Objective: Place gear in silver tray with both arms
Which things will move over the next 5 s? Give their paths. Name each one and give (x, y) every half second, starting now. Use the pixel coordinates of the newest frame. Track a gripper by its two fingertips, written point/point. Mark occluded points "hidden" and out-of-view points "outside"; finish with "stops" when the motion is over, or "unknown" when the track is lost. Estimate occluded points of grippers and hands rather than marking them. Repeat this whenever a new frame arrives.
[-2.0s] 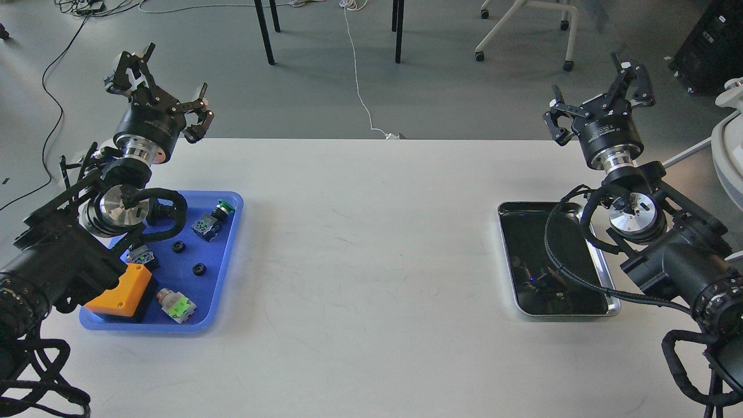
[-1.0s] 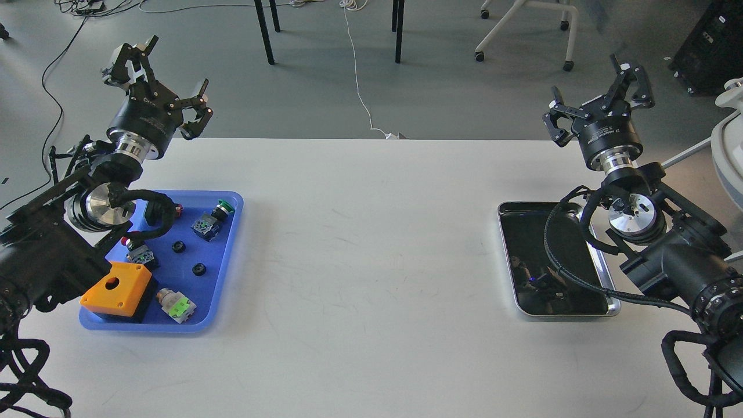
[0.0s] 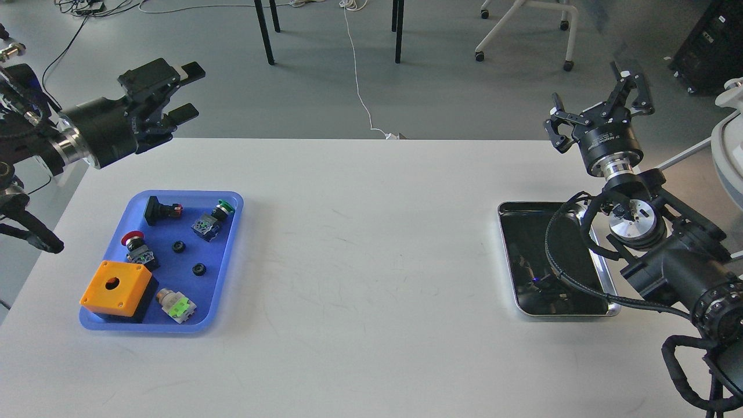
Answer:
small black gear: (179, 246) (179, 246) hidden (179, 246) (179, 246) (181, 247) (181, 243) (183, 182) (272, 149) (361, 172) (396, 217)
robot's left gripper: (195, 67)/(192, 107) (224, 158)/(196, 162) (202, 239)/(173, 219) (198, 245)/(178, 232) (191, 253)/(174, 241) (186, 251)/(178, 244) (185, 246)/(179, 242) (173, 198)/(167, 193) (271, 131)/(265, 126) (399, 185)/(395, 178) (424, 242)/(420, 235)
robot's right gripper: (610, 65)/(557, 93) (615, 65)/(562, 93) (615, 62)/(561, 90) (615, 62)/(562, 90) (615, 62)/(561, 90) (612, 62)/(559, 91) (613, 61)/(559, 89) (615, 59)/(561, 87) (637, 54)/(581, 83) (658, 54)/(600, 84) (677, 79)/(622, 110)

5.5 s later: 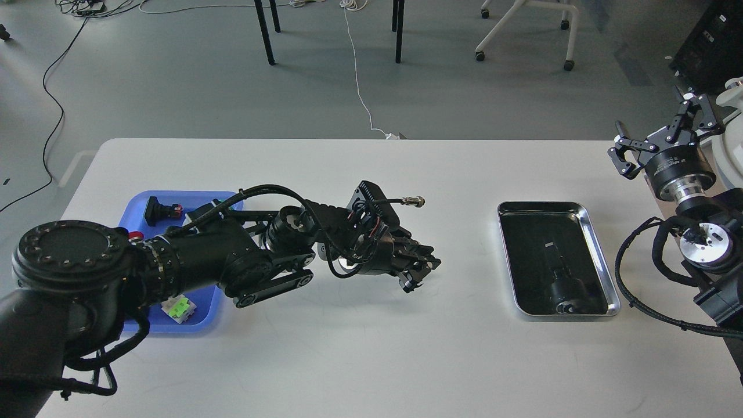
small black gear: (431, 260) (422, 270) (419, 273) hidden (417, 275) (417, 275) (417, 275) hidden hidden (417, 275) (417, 275)
robot's left gripper: (435, 265)/(430, 258) (431, 274)/(425, 266) (427, 278)/(418, 264) (436, 280)/(415, 251) (411, 113)/(382, 122) outside/(267, 7) outside/(163, 39) (77, 6)/(136, 49) (64, 2)/(126, 45) (60, 1)/(122, 44) (58, 1)/(121, 44)
robot's right gripper: (674, 88)/(621, 121) (668, 83)/(616, 116) (669, 83)/(617, 116) (669, 83)/(616, 116) (670, 40)/(616, 80) outside/(552, 21) outside/(427, 38) (312, 147)/(352, 149) (383, 268)/(408, 237) (414, 291)/(431, 257) (423, 287)/(436, 263)

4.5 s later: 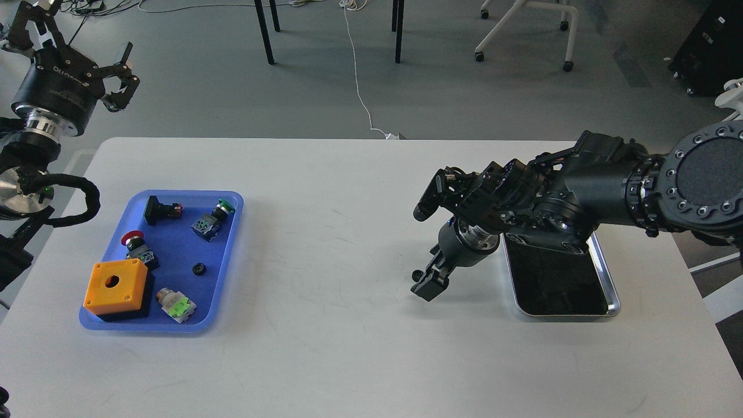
small black gear: (417, 275) (417, 275) hidden hidden (417, 275) hidden hidden hidden hidden hidden (546, 274)
robot's right gripper: (418, 291)/(435, 257) (421, 286)/(434, 262) (405, 283)/(416, 258) (404, 287)/(414, 263) (411, 287)/(419, 269) (415, 283)/(419, 273) (414, 273)/(417, 266) (402, 221)/(405, 214) (514, 202)/(518, 196) (539, 253)/(544, 248) (544, 277)/(549, 271)

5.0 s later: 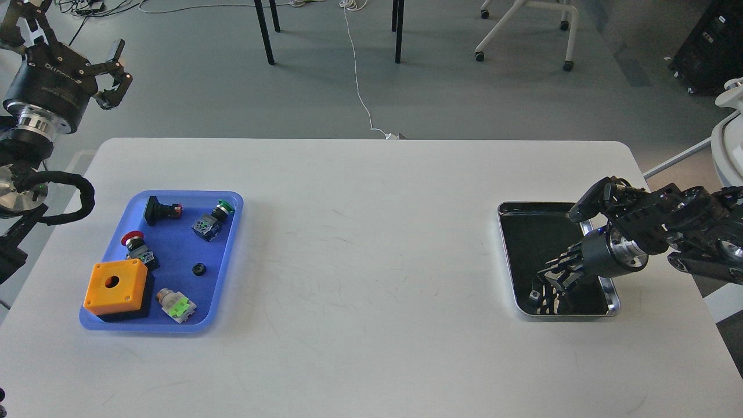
robot's left gripper: outside/(114, 41) outside/(113, 41) outside/(105, 40) (95, 4)/(138, 57) (180, 77)/(180, 119) (249, 178)/(218, 176) (250, 183)/(219, 179) (246, 231)/(213, 212) (243, 239)/(211, 220) (222, 256)/(197, 236) (207, 263)/(191, 244)
robot's right gripper: (544, 277)/(549, 271) (537, 285)/(554, 264) (524, 193)/(555, 170) (479, 84)/(507, 92) (477, 29)/(487, 62) (527, 6)/(503, 54) (532, 6)/(506, 53) (544, 35)/(511, 78) stops

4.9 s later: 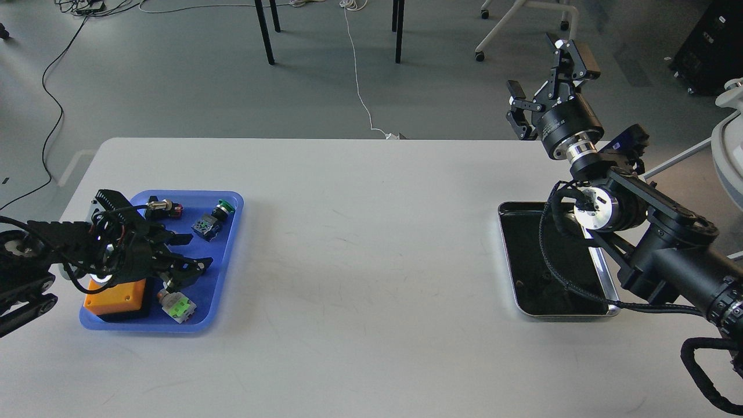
small black gear: (203, 266) (204, 265) (205, 264) (206, 264) (206, 264) (206, 264) (207, 263) (207, 259) (214, 234) (259, 176) (369, 214)
robot's left gripper: (210, 261)/(193, 243) (203, 269)/(188, 251) (207, 270)/(193, 253) (210, 269)/(196, 251) (208, 269)/(194, 252) (213, 267)/(199, 251) (212, 263)/(203, 252) (211, 261)/(206, 255) (217, 239)/(211, 233) (271, 174)/(266, 167) (376, 218)/(372, 211)
robot's right gripper: (546, 35)/(511, 79) (545, 36)/(510, 79) (546, 36)/(511, 79) (546, 36)/(511, 79) (546, 36)/(511, 79) (546, 35)/(511, 78) (546, 35)/(511, 78) (546, 34)/(511, 77) (547, 34)/(512, 77) (560, 28)/(524, 72) (609, 52)/(572, 95)

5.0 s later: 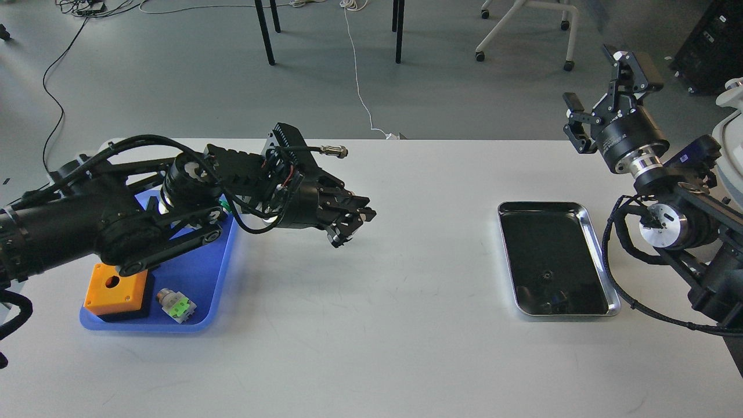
small black gear: (367, 212) (420, 247) (423, 265) (420, 265) (418, 265) (417, 265) (417, 265) (417, 265) hidden hidden (417, 265)
robot's left gripper: (373, 215)/(369, 208) (425, 249)/(421, 242) (428, 270)/(423, 261) (429, 276)/(416, 250) (474, 198)/(439, 184) outside/(322, 0) outside outside/(193, 17) outside/(182, 19) stops
robot's right gripper: (607, 49)/(570, 93) (645, 59)/(608, 102) (650, 40)/(609, 85) (649, 38)/(607, 83) (649, 18)/(606, 65) outside/(571, 22) (421, 24)/(443, 57) (367, 200)/(400, 184) (391, 265)/(417, 236) (407, 269)/(429, 241) (407, 272)/(426, 248)

